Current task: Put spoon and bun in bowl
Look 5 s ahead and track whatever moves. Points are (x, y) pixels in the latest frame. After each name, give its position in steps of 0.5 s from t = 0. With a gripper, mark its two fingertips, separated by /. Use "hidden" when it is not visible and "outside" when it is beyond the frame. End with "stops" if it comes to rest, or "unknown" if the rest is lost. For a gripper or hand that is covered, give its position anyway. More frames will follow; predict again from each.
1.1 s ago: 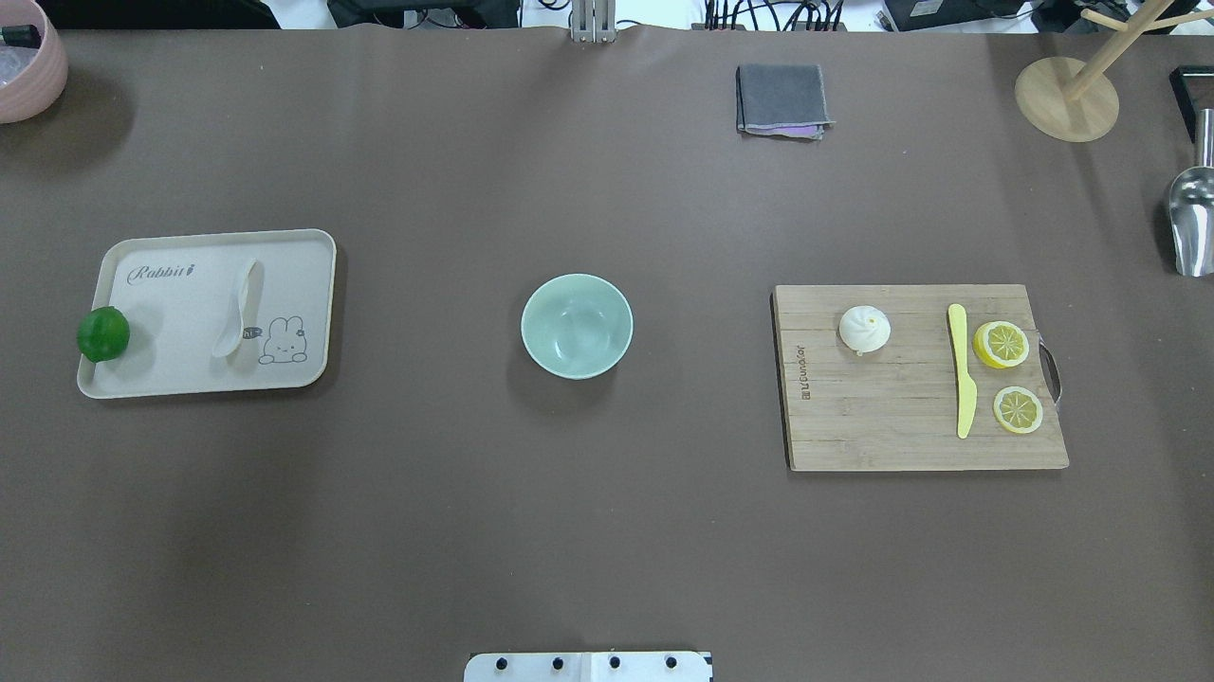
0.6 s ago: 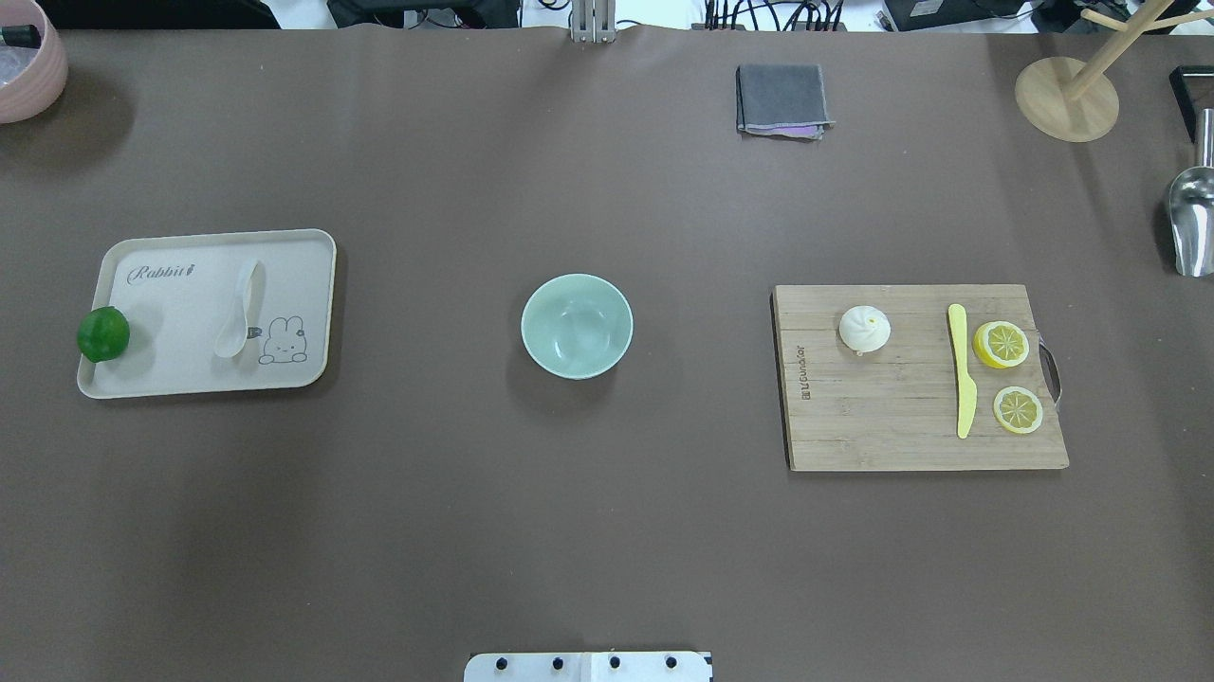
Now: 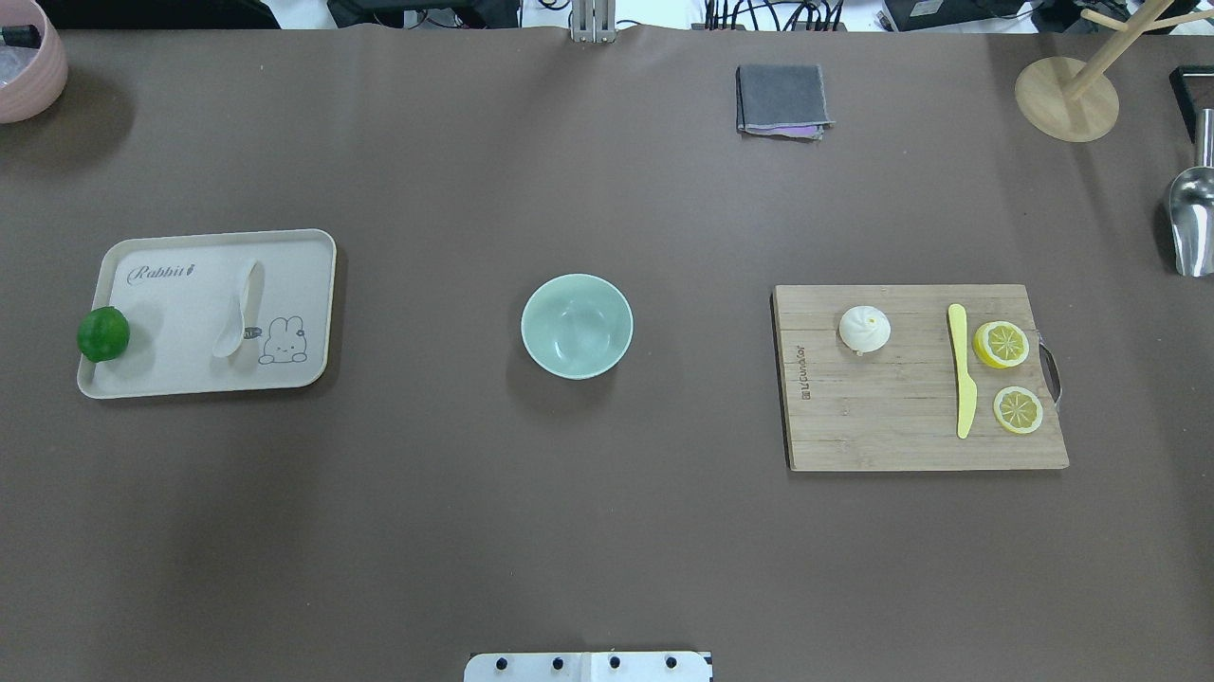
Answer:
white ceramic spoon: (237, 313) (237, 313) (237, 313) (237, 313) (239, 313) (239, 313) (239, 313) (239, 313) (247, 311) (307, 310) (485, 315)
robot's left gripper: outside outside outside outside outside/(62, 272) (110, 286)/(181, 288) (196, 277)/(259, 284) (224, 290)/(262, 295) (249, 291)/(260, 292) (371, 278)/(382, 278) (497, 285)/(509, 285)
robot's right gripper: outside outside outside outside (1037, 270)/(1098, 269) (930, 288)/(991, 286) (891, 299)/(953, 297) (877, 301)/(939, 299) (873, 299)/(935, 298) (854, 298)/(915, 297) (843, 314)/(897, 312)

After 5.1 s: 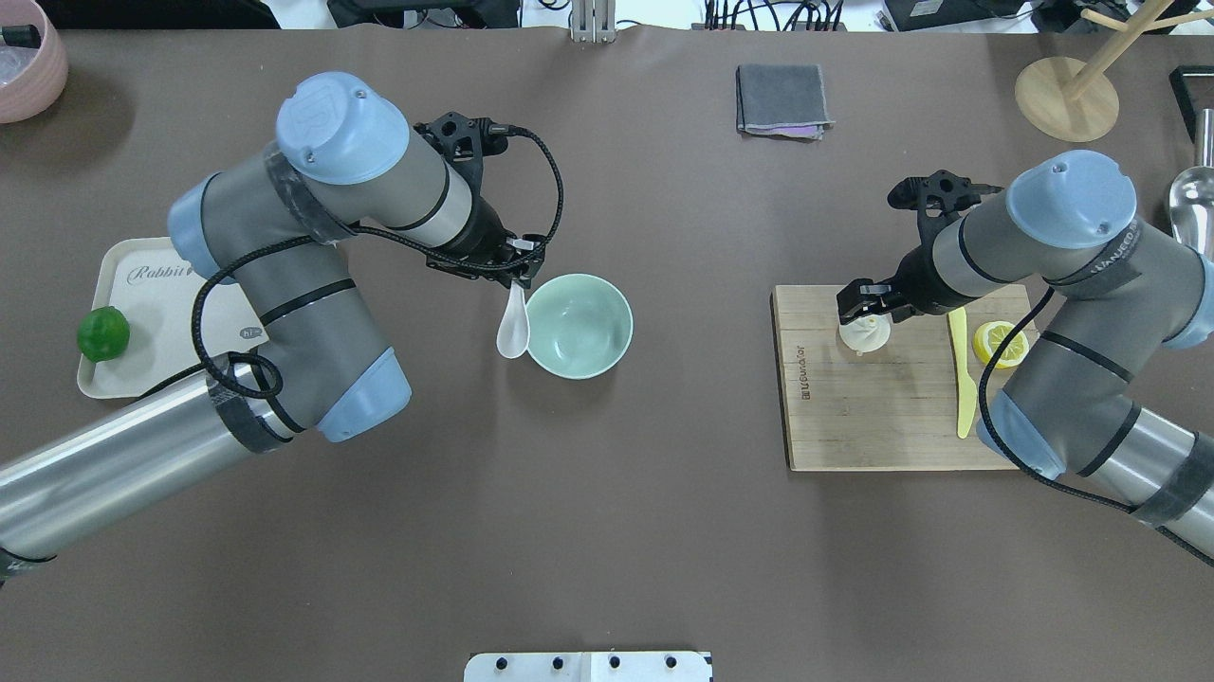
white ceramic spoon: (514, 316) (535, 315) (556, 314) (573, 313) stops
white steamed bun: (865, 330) (825, 314) (786, 297) (726, 290) (582, 323) (570, 344) stops
robot's left gripper: (509, 282)/(521, 282) (553, 262)/(565, 262) (564, 275)/(577, 275) (492, 229)/(558, 229) (300, 188)/(363, 197) (227, 187)/(289, 198) (138, 157)/(203, 172) outside outside outside outside
robot's right gripper: (843, 316)/(894, 314) (857, 321)/(870, 320) (851, 307)/(856, 306) (737, 273)/(741, 273) (591, 308)/(595, 309) (555, 313)/(592, 319) (671, 277)/(744, 287) (989, 232)/(1060, 223) outside outside outside

